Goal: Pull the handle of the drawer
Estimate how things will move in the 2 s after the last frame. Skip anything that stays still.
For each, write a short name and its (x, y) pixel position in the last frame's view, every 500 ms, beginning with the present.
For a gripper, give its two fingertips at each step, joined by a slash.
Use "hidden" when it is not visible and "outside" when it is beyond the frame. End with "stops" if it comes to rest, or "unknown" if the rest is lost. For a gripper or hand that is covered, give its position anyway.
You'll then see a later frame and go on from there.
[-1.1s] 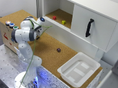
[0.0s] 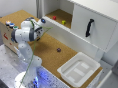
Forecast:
wooden drawer with black handle: (24, 33) (25, 34) (27, 35) (30, 37) (32, 38)
gripper: (35, 34)/(34, 32) (37, 35)/(36, 34) (40, 37)/(39, 35) (44, 39)/(43, 38) (45, 40)/(44, 38)

